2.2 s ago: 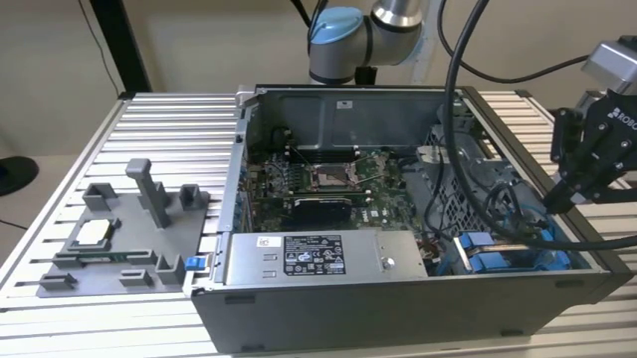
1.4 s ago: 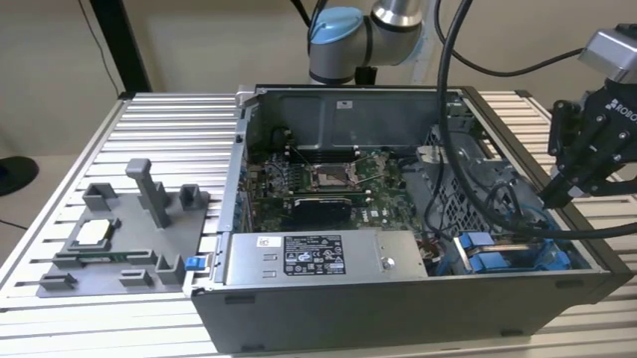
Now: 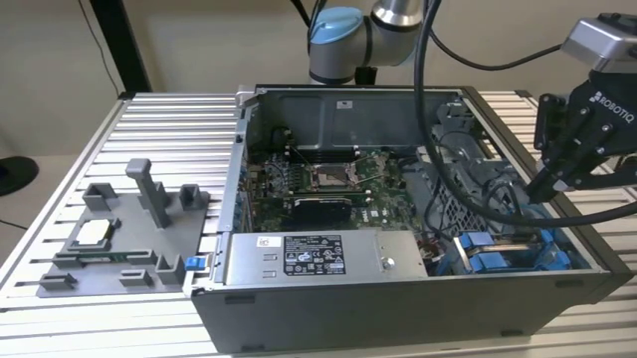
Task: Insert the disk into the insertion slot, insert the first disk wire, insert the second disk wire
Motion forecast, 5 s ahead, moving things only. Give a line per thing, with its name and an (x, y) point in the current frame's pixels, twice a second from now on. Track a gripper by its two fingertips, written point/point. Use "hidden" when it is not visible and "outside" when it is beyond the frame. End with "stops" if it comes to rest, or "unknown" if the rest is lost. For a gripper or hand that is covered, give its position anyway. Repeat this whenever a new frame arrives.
gripper: (537, 194)/(537, 194) (528, 194)/(528, 194) (521, 194)/(521, 194) (518, 194)/(518, 194) (516, 195)/(516, 195) (515, 196)/(515, 196) (516, 197)/(516, 197) stops

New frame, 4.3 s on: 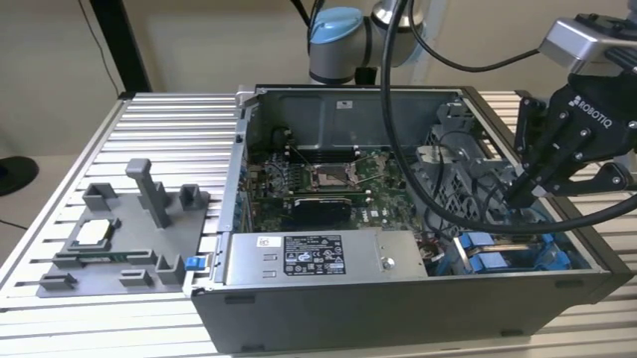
gripper: (518, 200)/(518, 200) (517, 200)/(517, 200) (517, 201)/(517, 201) (516, 203)/(516, 203) (513, 207)/(513, 207) (511, 212)/(511, 212) (509, 218)/(509, 218) (507, 223)/(507, 223) (505, 226)/(505, 226) stops

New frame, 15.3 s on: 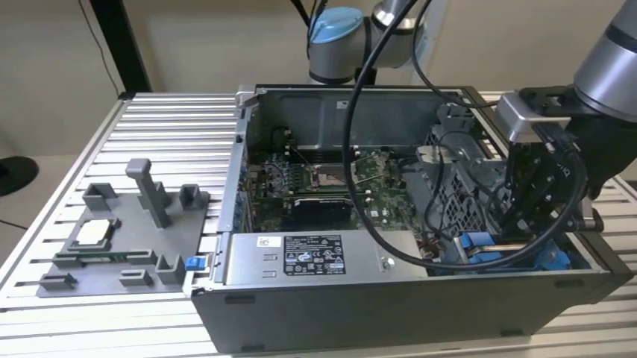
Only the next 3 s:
gripper: (510, 228)/(510, 228) (508, 231)/(508, 231) (507, 232)/(507, 232) (499, 196)/(532, 254) (507, 183)/(543, 242) (515, 170)/(554, 229) (520, 162)/(561, 221)

